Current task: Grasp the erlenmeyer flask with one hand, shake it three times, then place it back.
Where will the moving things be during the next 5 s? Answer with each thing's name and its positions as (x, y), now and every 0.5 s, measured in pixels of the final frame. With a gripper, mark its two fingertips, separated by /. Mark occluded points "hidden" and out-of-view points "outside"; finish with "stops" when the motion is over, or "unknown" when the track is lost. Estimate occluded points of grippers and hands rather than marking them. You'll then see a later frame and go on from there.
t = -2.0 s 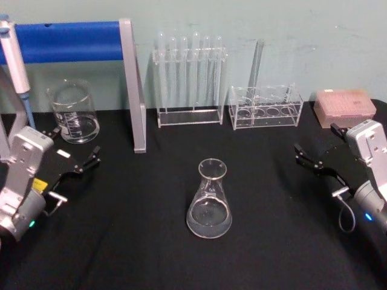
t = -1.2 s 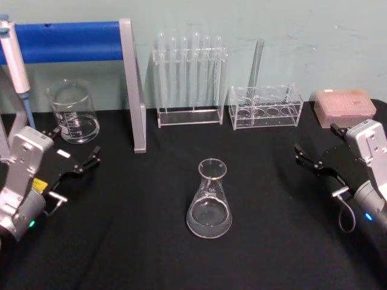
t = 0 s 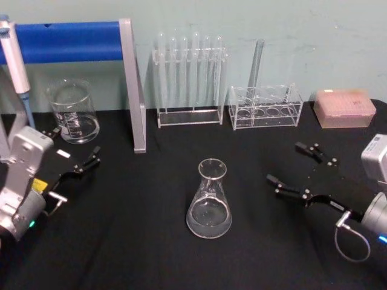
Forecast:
glass erlenmeyer flask: (210, 202) (210, 202) (210, 202) (210, 202) (210, 202) (210, 202) (210, 202) (210, 202) (209, 202) (209, 202) (220, 177)
robot's right gripper: (272, 179)/(298, 148) (241, 194)/(261, 161) (222, 196)/(238, 165) (209, 194)/(223, 163) (201, 195)/(215, 164) (201, 195)/(215, 164) (201, 195)/(215, 164) (202, 191)/(212, 167) (204, 186)/(210, 172) (204, 186)/(210, 172) (203, 164)/(210, 151)

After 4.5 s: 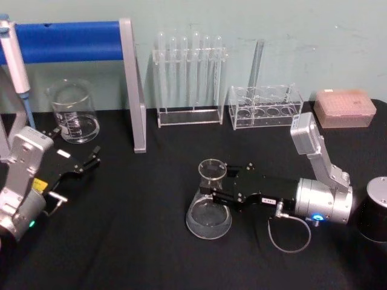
glass erlenmeyer flask: (209, 202) (221, 175) (232, 148) (237, 134) (231, 137) (207, 144) (205, 143) (236, 135) (238, 136) (241, 138) (209, 141)
robot's right gripper: (204, 186)/(210, 172) (203, 162)/(211, 149) (218, 120)/(230, 110) (252, 110)/(267, 103) (255, 109)/(271, 104) (196, 124)/(211, 115) (188, 125)/(203, 115) (264, 110)/(280, 104) (298, 110)/(316, 106) (235, 116)/(250, 109) (194, 123)/(208, 113)

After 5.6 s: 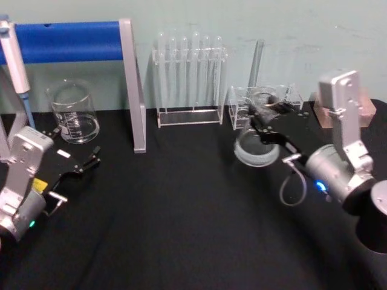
glass erlenmeyer flask: (259, 130) (282, 132) (242, 138) (219, 139) (257, 133) (289, 132) (268, 139) (223, 145) (207, 149) (204, 155) (203, 164)
robot's right gripper: (256, 109)/(273, 103) (293, 111)/(310, 106) (236, 116)/(251, 108) (187, 125)/(200, 114) (236, 111)/(251, 103) (298, 110)/(316, 106) (268, 116)/(284, 110) (209, 127)/(224, 118) (198, 129)/(212, 120) (199, 134)/(212, 124) (196, 144)/(208, 133)

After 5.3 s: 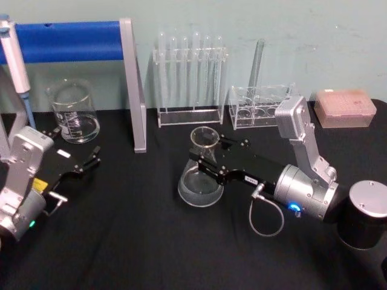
glass erlenmeyer flask: (201, 170) (205, 178) (204, 183) (205, 187) (204, 191) stops
robot's right gripper: (195, 152)/(207, 140) (199, 161)/(209, 149) (198, 166)/(208, 154) (199, 170)/(208, 158) (198, 173)/(207, 161) (198, 174)/(207, 162) (198, 174)/(207, 162) (198, 174)/(207, 162) (198, 175)/(207, 162) (195, 179)/(209, 160) (193, 183)/(213, 156)

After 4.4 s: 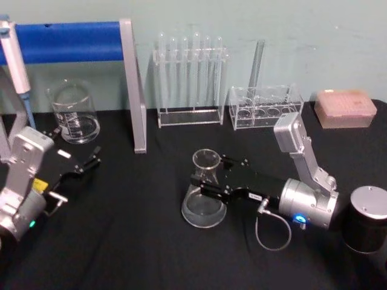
robot's right gripper: (196, 178)/(209, 161) (193, 183)/(213, 156) (193, 183)/(213, 156) (194, 187)/(214, 159) (213, 192)/(233, 164) (250, 163)/(276, 142) (269, 141)/(303, 128) (259, 154)/(291, 142) stops

